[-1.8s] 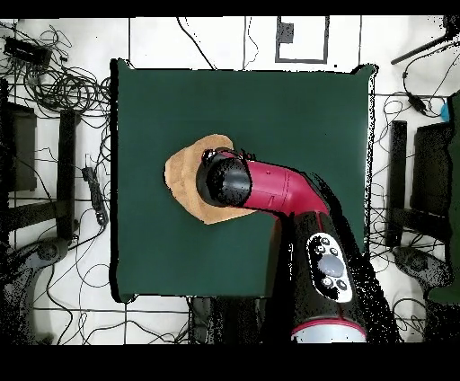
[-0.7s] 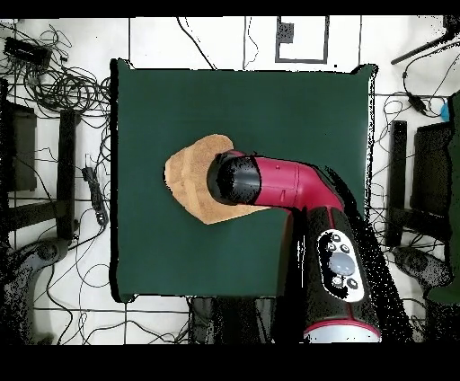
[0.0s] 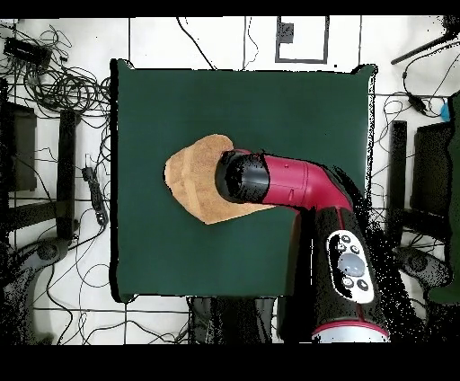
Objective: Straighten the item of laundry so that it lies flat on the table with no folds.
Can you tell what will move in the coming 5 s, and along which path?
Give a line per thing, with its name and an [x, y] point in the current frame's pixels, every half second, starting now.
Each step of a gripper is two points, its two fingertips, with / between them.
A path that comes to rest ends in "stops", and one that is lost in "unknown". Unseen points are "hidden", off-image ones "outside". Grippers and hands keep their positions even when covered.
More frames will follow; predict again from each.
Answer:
gripper: [241, 158]/[257, 159] [247, 158]/[262, 158] [241, 161]/[257, 159] [234, 158]/[249, 155] [237, 147]/[253, 144] [256, 136]/[272, 134] [270, 137]/[286, 135] [261, 139]/[276, 136] [259, 141]/[274, 137] [255, 141]/[270, 137] [254, 141]/[269, 137]

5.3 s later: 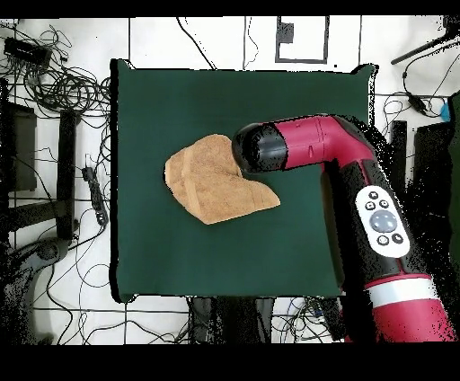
gripper: [254, 138]/[269, 134] [252, 137]/[267, 132] [248, 137]/[263, 132] [243, 138]/[258, 133] [240, 132]/[254, 127] [237, 135]/[251, 130] [238, 139]/[252, 134] [242, 146]/[257, 142] [246, 157]/[261, 154] [239, 174]/[253, 172] [234, 190]/[248, 188]

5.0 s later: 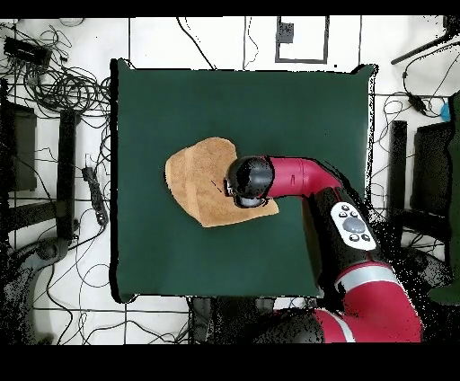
gripper: [234, 190]/[248, 189] [235, 189]/[248, 188] [236, 189]/[249, 186] [235, 188]/[248, 185] [233, 182]/[233, 182] [234, 179]/[234, 179] [237, 177]/[237, 177] [244, 163]/[244, 163] [251, 150]/[251, 150] [262, 158]/[267, 160] [257, 162]/[270, 166]

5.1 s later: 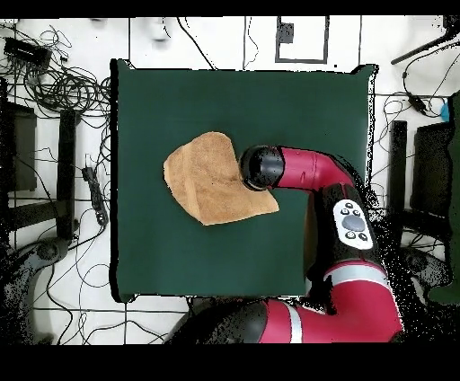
orange towel: [212, 181] [212, 181] [212, 181] [212, 181] [212, 181] [212, 181] [212, 181] [212, 181] [212, 180] [212, 175] [213, 172]
gripper: [256, 162]/[269, 166] [245, 160]/[258, 164] [235, 156]/[248, 160] [229, 160]/[242, 164] [226, 165]/[239, 169] [231, 166]/[231, 166] [231, 166]/[231, 166] [230, 166]/[230, 166] [228, 160]/[228, 160] [228, 153]/[228, 153] [228, 147]/[228, 147]

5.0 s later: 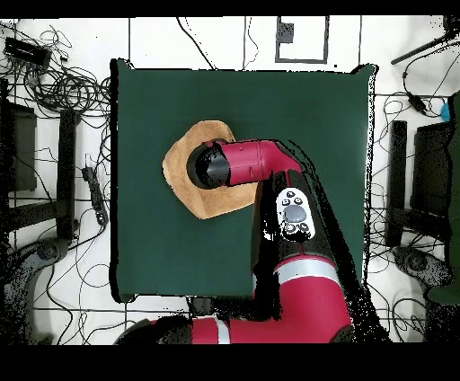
orange towel: [213, 172] [220, 165] [224, 161] [227, 158] [231, 155] [232, 152] [234, 151] stops
gripper: [228, 147]/[228, 147] [238, 139]/[238, 139] [243, 133]/[243, 133] [244, 131]/[244, 131] [247, 126]/[247, 126] [250, 122]/[250, 122] [251, 121]/[251, 121] [253, 122]/[253, 122] [246, 121]/[260, 119] [246, 121]/[260, 119] [248, 123]/[263, 123]

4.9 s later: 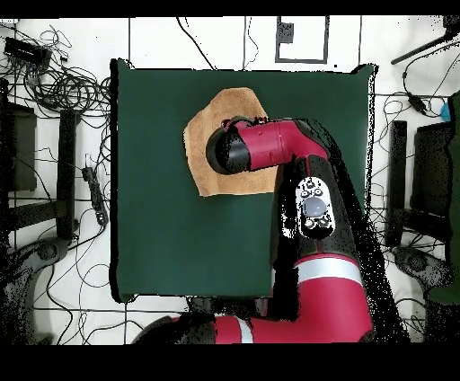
gripper: [246, 121]/[261, 121] [251, 131]/[265, 133] [247, 136]/[262, 138] [241, 143]/[256, 145] [236, 148]/[251, 151] [229, 159]/[243, 163] [218, 172]/[232, 175] [206, 179]/[220, 182] [197, 180]/[211, 182] [191, 178]/[205, 180] [187, 174]/[201, 176]

